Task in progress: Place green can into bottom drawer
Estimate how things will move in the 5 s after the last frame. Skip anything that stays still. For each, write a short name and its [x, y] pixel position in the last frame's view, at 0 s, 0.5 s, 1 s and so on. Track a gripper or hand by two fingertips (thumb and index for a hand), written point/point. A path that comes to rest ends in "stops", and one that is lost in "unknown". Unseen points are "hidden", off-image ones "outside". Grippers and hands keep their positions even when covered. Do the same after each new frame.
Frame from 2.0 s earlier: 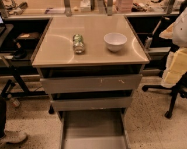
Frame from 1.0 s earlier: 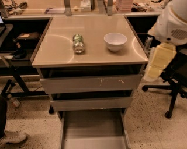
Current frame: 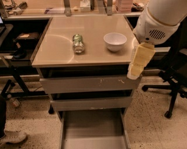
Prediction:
robot gripper: [132, 77]/[134, 31] [110, 71]/[117, 29] [96, 65]/[105, 26] [93, 64]/[103, 26] [84, 60]/[96, 26] [80, 53]/[94, 26] [79, 50]/[94, 25] [73, 48]/[89, 26] [67, 47]/[86, 28] [66, 47]/[85, 29] [66, 48]/[86, 32]

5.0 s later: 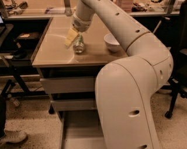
green can: [78, 44] [78, 44] [78, 44] [78, 44] [79, 45] [79, 45] [79, 45] [83, 45] [86, 49] [90, 55] [94, 60]
robot gripper: [66, 48]/[86, 32] [66, 48]/[87, 34] [67, 49]/[87, 36] [66, 51]/[86, 40] [69, 51]/[84, 41] [71, 50]/[83, 42] [72, 50]/[82, 42] [75, 50]/[86, 42] [78, 54]/[90, 45] [82, 59]/[94, 50] [85, 64]/[98, 55]

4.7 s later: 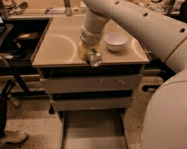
green can: [92, 57] [95, 62] [98, 66] [103, 83] [105, 93] [103, 106] [101, 115] [99, 121] [97, 127] [95, 133] [95, 135]
robot gripper: [83, 61]/[96, 52] [86, 65]/[99, 56] [89, 70]/[102, 60] [93, 86]/[108, 76] [94, 96]/[110, 87] [93, 106]/[108, 100] [92, 113]/[106, 110] [91, 118]/[104, 116] [90, 123]/[102, 123] [90, 128]/[101, 130] [89, 130]/[100, 132]

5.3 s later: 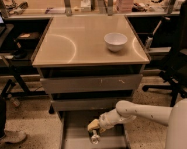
green can: [94, 135] [93, 136] [92, 138] [92, 138] stops
robot gripper: [89, 130]/[99, 133] [88, 131]/[98, 134] [88, 132]/[97, 136] [88, 133]/[97, 137] [87, 134]/[96, 138] [87, 132]/[95, 137] [88, 131]/[96, 137] [88, 132]/[96, 137] stops
human hand: outside outside outside outside outside [5, 110]/[8, 113] [6, 111]/[9, 114] [8, 112]/[11, 115] [7, 112]/[9, 115] [6, 112]/[8, 115] outside

